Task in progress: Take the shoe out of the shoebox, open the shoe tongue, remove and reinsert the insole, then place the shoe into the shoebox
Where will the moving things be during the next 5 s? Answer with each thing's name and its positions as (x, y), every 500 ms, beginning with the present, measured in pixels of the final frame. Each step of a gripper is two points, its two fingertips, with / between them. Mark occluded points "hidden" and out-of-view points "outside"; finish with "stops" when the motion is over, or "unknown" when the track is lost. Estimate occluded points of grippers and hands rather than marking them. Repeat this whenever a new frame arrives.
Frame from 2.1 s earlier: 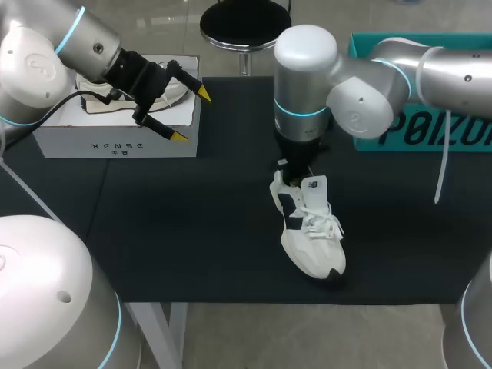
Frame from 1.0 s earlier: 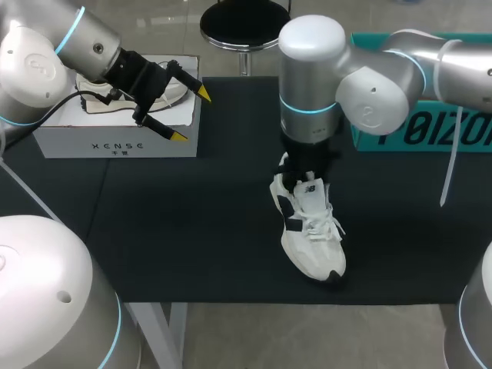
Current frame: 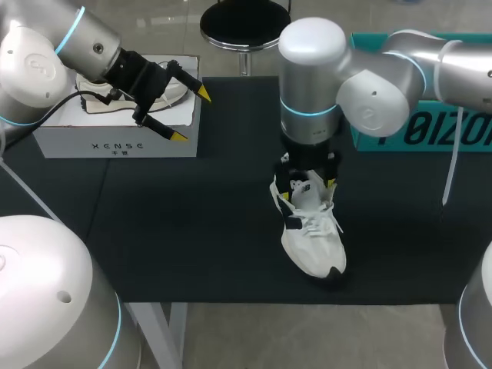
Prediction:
robot's right gripper: (288, 197)/(324, 186) (289, 182)/(326, 172) (304, 181)/(321, 176) (306, 202)/(306, 202) (303, 184)/(304, 184) (304, 161)/(304, 161) (308, 164)/(308, 164) (304, 150)/(304, 149) (293, 159)/(293, 159) (301, 152)/(300, 147) (298, 157)/(296, 147)

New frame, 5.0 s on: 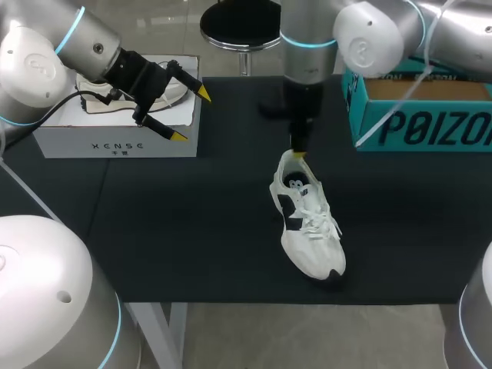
white sneaker with black logo: (307, 218) (307, 218) (307, 218) (307, 218) (334, 202) (341, 191) (333, 164) (324, 144) (321, 139) (317, 136) (319, 134)
robot's right gripper: (298, 157)/(296, 147) (293, 162)/(290, 146) (294, 170)/(291, 154) (293, 174)/(291, 158) (294, 172)/(293, 166) (295, 165)/(295, 162) (319, 138)/(321, 136) (343, 109)/(346, 107) (339, 100)/(342, 98) stops

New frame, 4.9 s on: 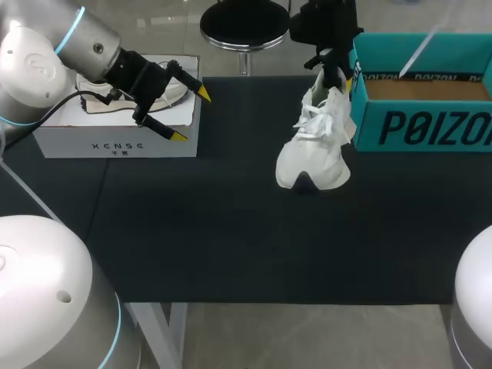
white sneaker with black logo: (317, 135) (327, 129) (353, 99) (343, 93) (364, 89) (403, 73) (430, 68) (437, 63) (440, 56) (444, 49) (446, 68)
robot's right gripper: (339, 100)/(343, 98) (350, 93)/(354, 90) (396, 75)/(401, 74) (404, 84)/(409, 84) (419, 87)/(425, 88) (469, 73)/(474, 74) outside outside outside outside outside

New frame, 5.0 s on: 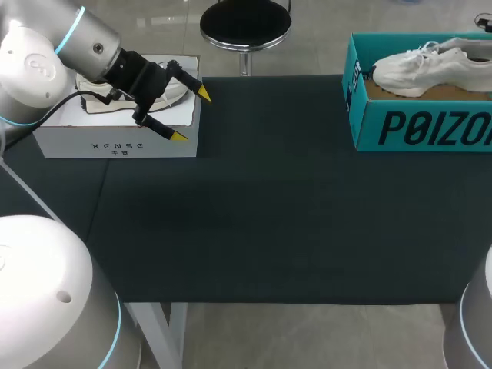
white sneaker with black logo: (446, 68) (446, 81) (439, 94) (435, 102) (427, 110) stops
robot's right gripper: outside outside outside outside (484, 110)/(489, 111) (480, 115)/(484, 116) (482, 112)/outside (480, 91)/outside (482, 63)/outside (482, 60)/outside (450, 90)/outside

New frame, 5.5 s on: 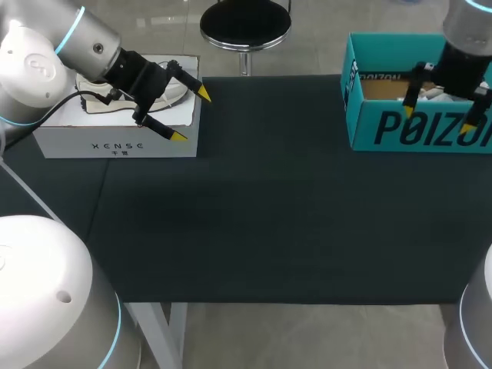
robot's left gripper: (207, 104)/(186, 139) (186, 89)/(169, 123) (123, 80)/(101, 112) (101, 90)/(69, 112) (105, 84)/(71, 99) (65, 76)/(31, 73) (57, 74)/(22, 68) (74, 74)/(41, 73) (84, 63)/(51, 65) (90, 67)/(58, 67) (93, 77)/(62, 78)

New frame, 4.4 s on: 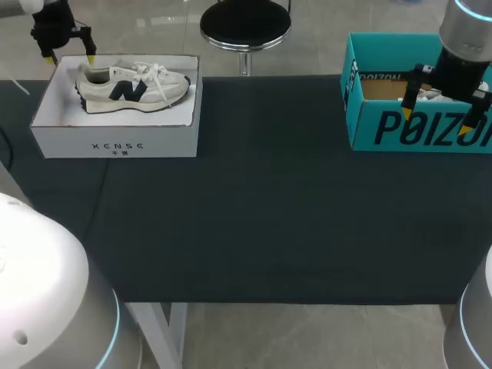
white sneaker with black logo: (131, 88) (131, 88) (131, 88) (131, 88) (133, 79) (134, 70) (143, 54) (169, 52) (196, 78) (222, 138) (254, 160)
robot's left gripper: (89, 63)/(57, 64) (94, 76)/(62, 77) (94, 79)/(63, 80) (90, 80)/(69, 81) (86, 80)/(78, 81) (85, 68)/(82, 68) (88, 43)/(84, 44) (109, 27)/(105, 27) (133, 70)/(129, 69) (158, 125)/(154, 125) (192, 145)/(188, 145)

